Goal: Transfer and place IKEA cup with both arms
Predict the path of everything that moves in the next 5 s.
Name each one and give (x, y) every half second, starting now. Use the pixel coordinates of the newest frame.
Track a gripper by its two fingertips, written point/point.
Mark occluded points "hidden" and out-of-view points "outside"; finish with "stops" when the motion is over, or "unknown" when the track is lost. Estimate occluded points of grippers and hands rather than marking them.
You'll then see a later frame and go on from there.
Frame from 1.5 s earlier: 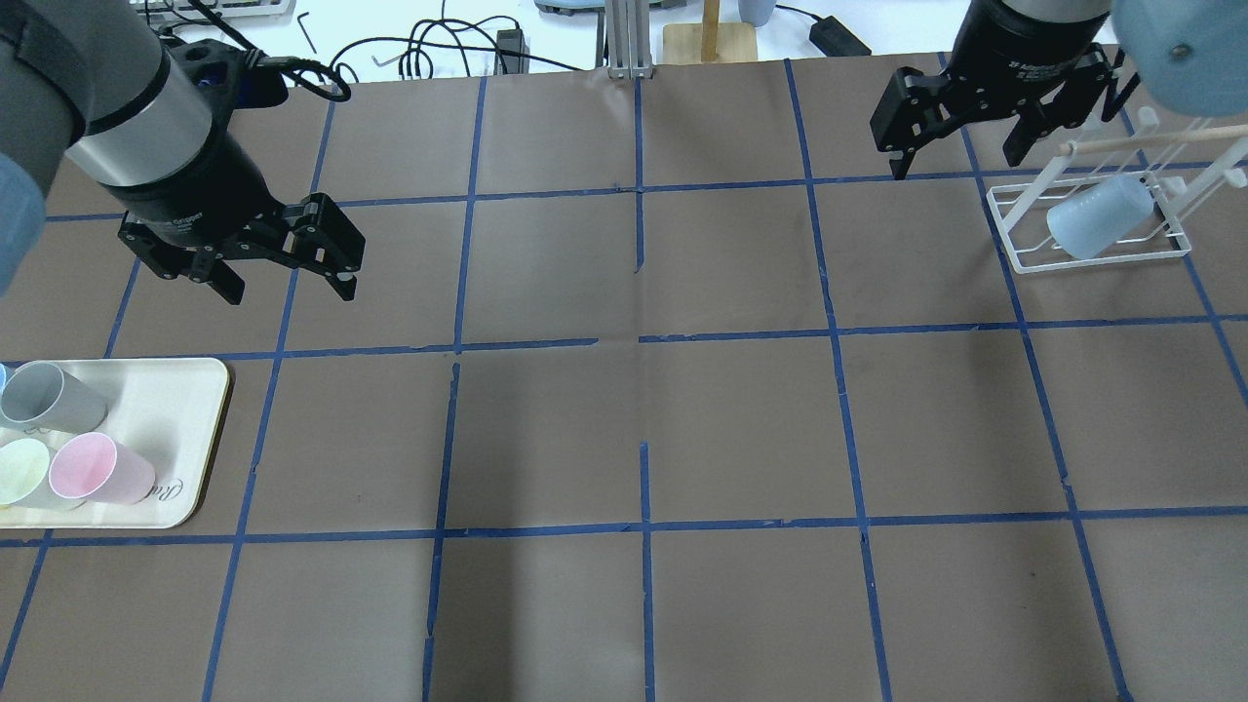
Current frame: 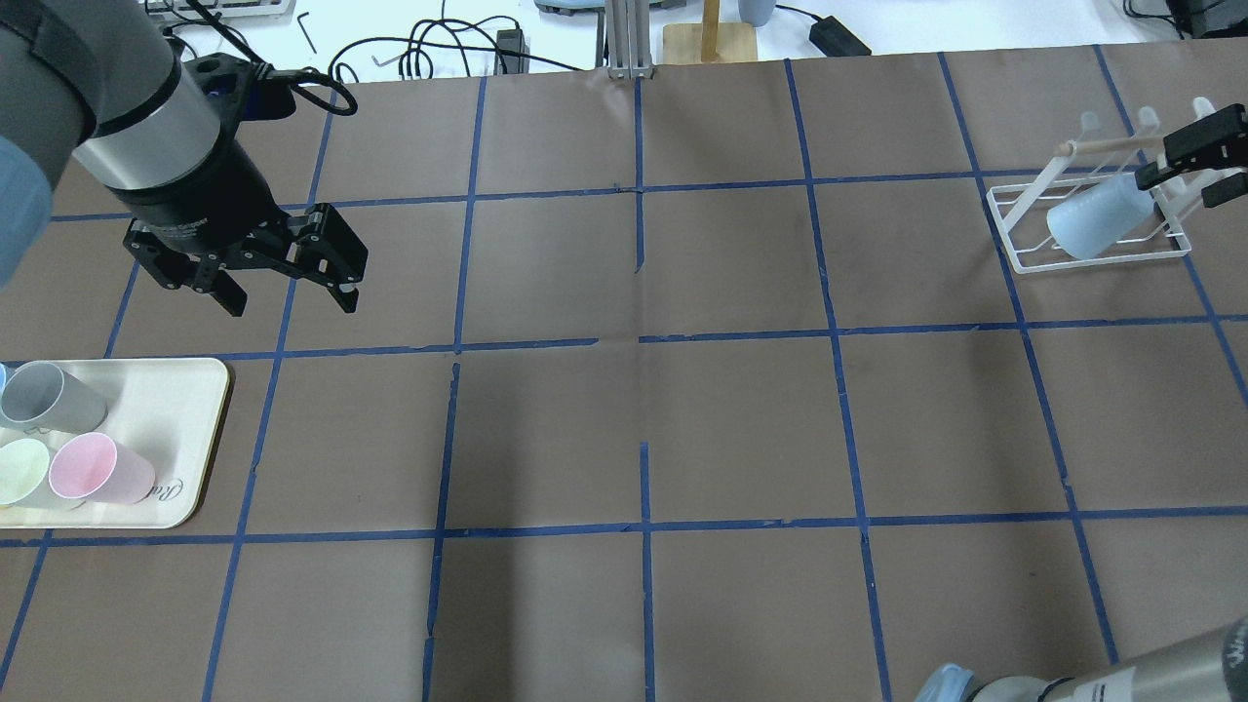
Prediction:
light blue plastic cup: (1100, 215) (1100, 215) (1100, 215) (1100, 215) (1100, 215) (1100, 215) (1100, 215) (1103, 216) (1113, 208) (1127, 196) (1156, 175)
robot's left gripper: (248, 308)/(349, 304) (246, 310)/(347, 307) (245, 310)/(346, 306) (245, 308)/(346, 304) (247, 307)/(348, 303) (249, 307)/(350, 301) (249, 306)/(349, 301) (248, 304)/(349, 299) (247, 304)/(348, 299) (272, 290)/(368, 278) (339, 260)/(415, 218)
robot's right gripper: (1141, 180)/(1203, 196) (1128, 179)/(1187, 200) (1114, 191)/(1171, 216) (1105, 196)/(1161, 221) (1092, 205)/(1144, 230) (1090, 206)/(1136, 226) (1094, 195)/(1146, 217) (1093, 199)/(1139, 217) (1099, 195)/(1139, 211) (1117, 177)/(1160, 192) (1148, 157)/(1196, 171)

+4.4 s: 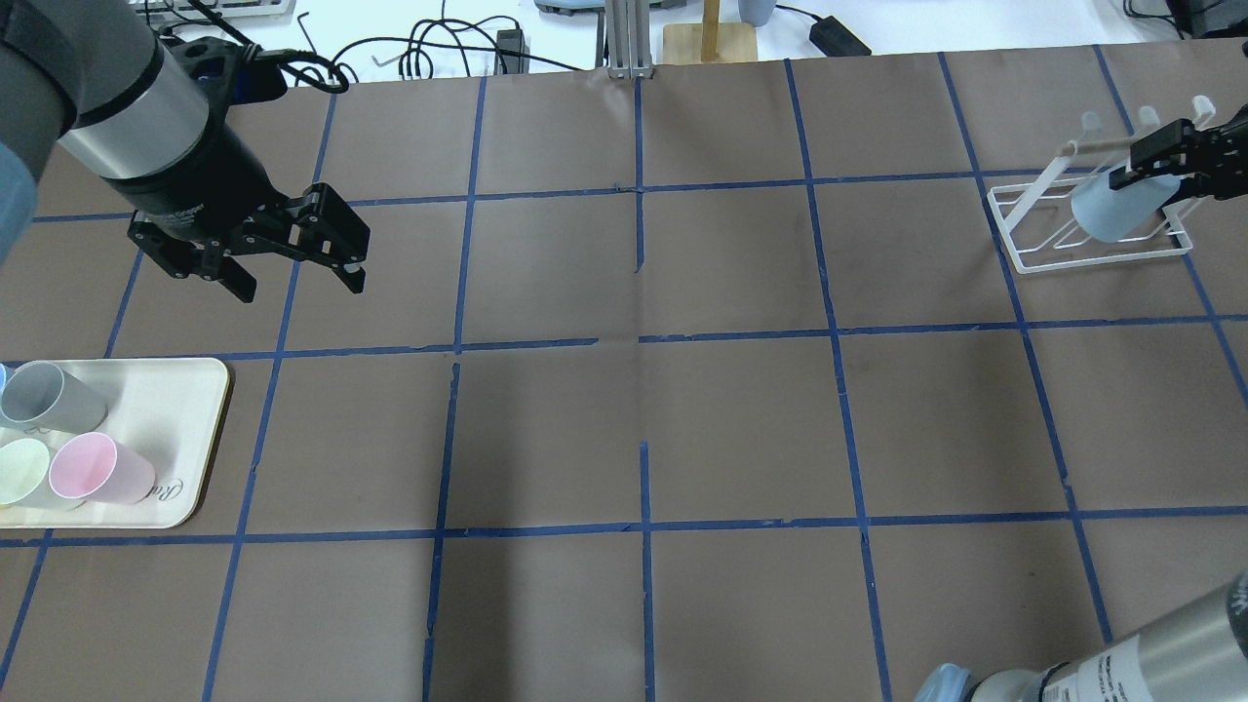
light blue plastic cup: (1123, 199) (1151, 178) (1173, 159) (1002, 136) (831, 114) (742, 124) (669, 140) (601, 152) (602, 123) (604, 105) (601, 116)
robot's left gripper: (260, 294)/(358, 285) (336, 264)/(415, 227) (387, 229)/(441, 166) (483, 209)/(499, 117) (526, 183)/(496, 77) (531, 167)/(495, 61) (537, 127)/(491, 17) (547, 133)/(500, 22) (552, 147)/(508, 33) (580, 143)/(537, 24) (589, 135)/(544, 15)
robot's right gripper: (1114, 181)/(1156, 196) (1142, 159)/(1188, 174) (1172, 133)/(1227, 145) (1020, 104)/(1070, 117) (822, 84)/(856, 112) (721, 82)/(742, 127) (621, 129)/(646, 176) (603, 115)/(630, 163) (604, 81)/(633, 133) (607, 67)/(635, 116) (606, 64)/(634, 118)

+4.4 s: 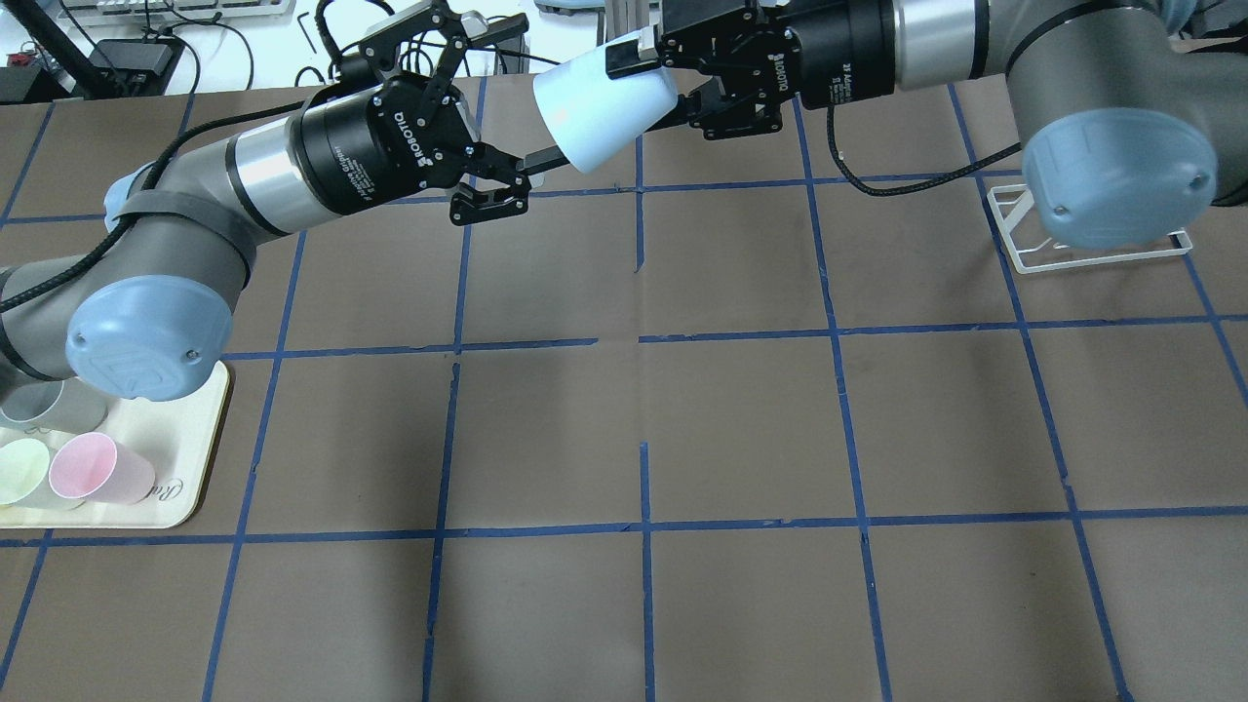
light blue plastic cup: (605, 103) (602, 115) (599, 126) (595, 133) (588, 125) (565, 129) (504, 163) (445, 190) (364, 222) (250, 271) (200, 296)
robot's left gripper: (575, 144)/(532, 27) (589, 136)/(544, 16) (591, 130)/(543, 9) (599, 115)/(567, 30) (595, 80)/(588, 61) (585, 81)/(581, 71) (514, 128)/(513, 122) (467, 156)/(469, 151) (403, 194)/(406, 190) (277, 265)/(281, 263) (166, 327)/(170, 327)
robot's right gripper: (606, 66)/(635, 116) (606, 64)/(635, 118) (601, 85)/(631, 139) (598, 96)/(629, 151) (608, 89)/(652, 163) (655, 75)/(702, 144) (746, 90)/(820, 134) (914, 149)/(1020, 152) (879, 160)/(984, 153) (873, 150)/(975, 147) (865, 154)/(965, 153)

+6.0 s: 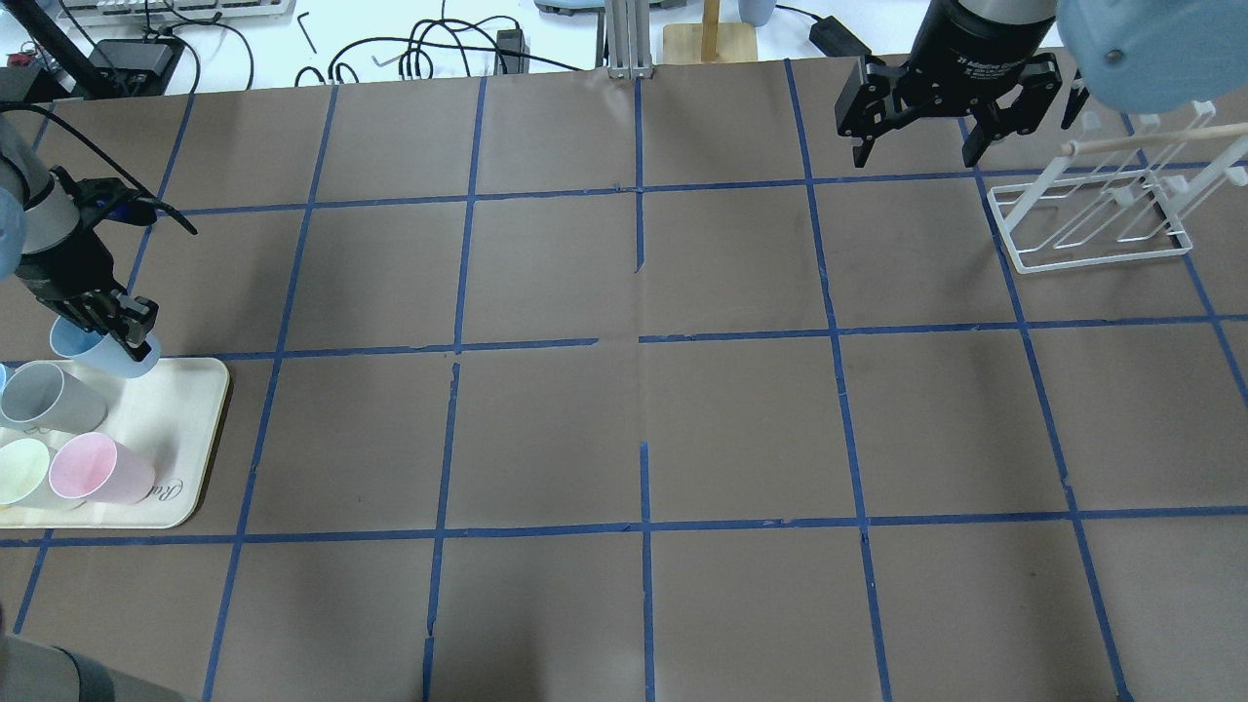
light blue plastic cup: (105, 345) (107, 352) (112, 361) (115, 369) (115, 374) (129, 390) stops
robot's left gripper: (139, 353)/(142, 354) (136, 365)/(139, 366) (144, 370)/(147, 371) (149, 379)/(152, 379) (144, 384)/(147, 385) (138, 387)/(151, 391) (91, 378)/(149, 391) (86, 318)/(157, 323) (159, 232)/(244, 228) (256, 241)/(354, 238) (275, 308)/(375, 308)
robot's right gripper: (862, 160)/(962, 160) (862, 161)/(962, 161) (835, 173)/(935, 173) (837, 181)/(938, 180) (840, 184)/(942, 182) (837, 185)/(938, 184) (836, 185)/(937, 185) (836, 186)/(936, 185) (844, 185)/(945, 185) stops

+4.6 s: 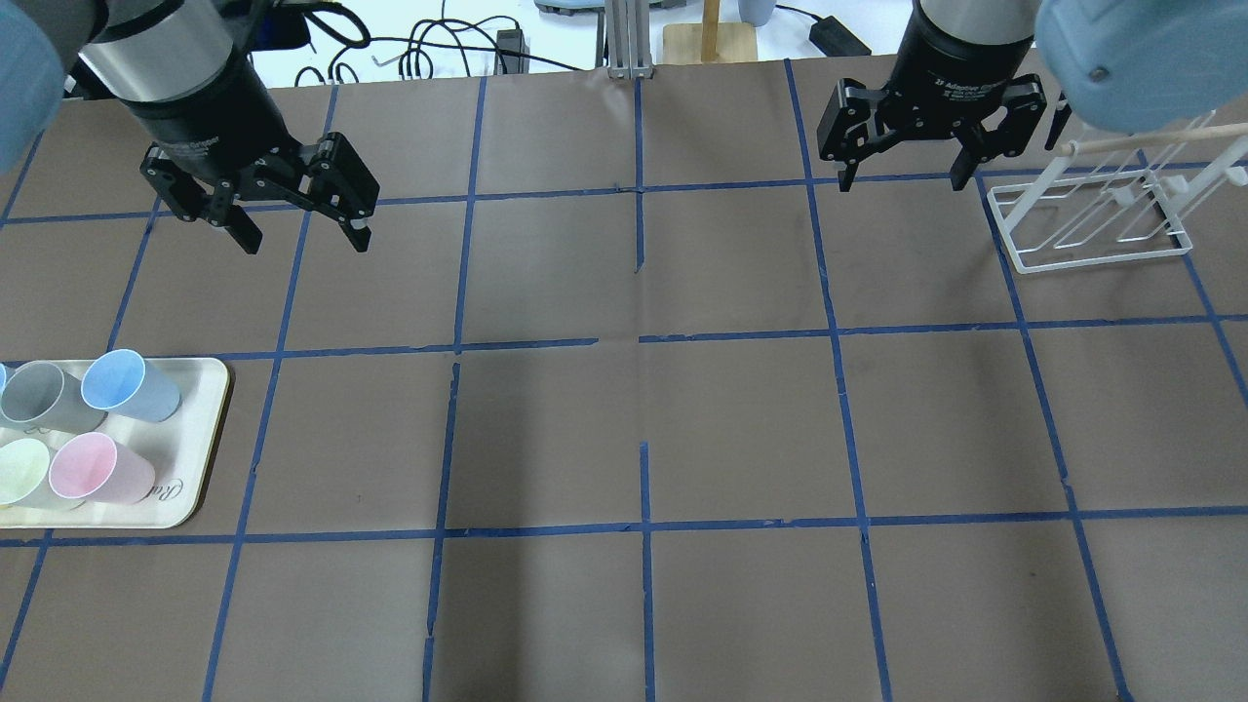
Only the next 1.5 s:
robot's left gripper: (262, 248)/(361, 246) (275, 315)/(375, 315) (265, 330)/(367, 331) (262, 327)/(363, 326)

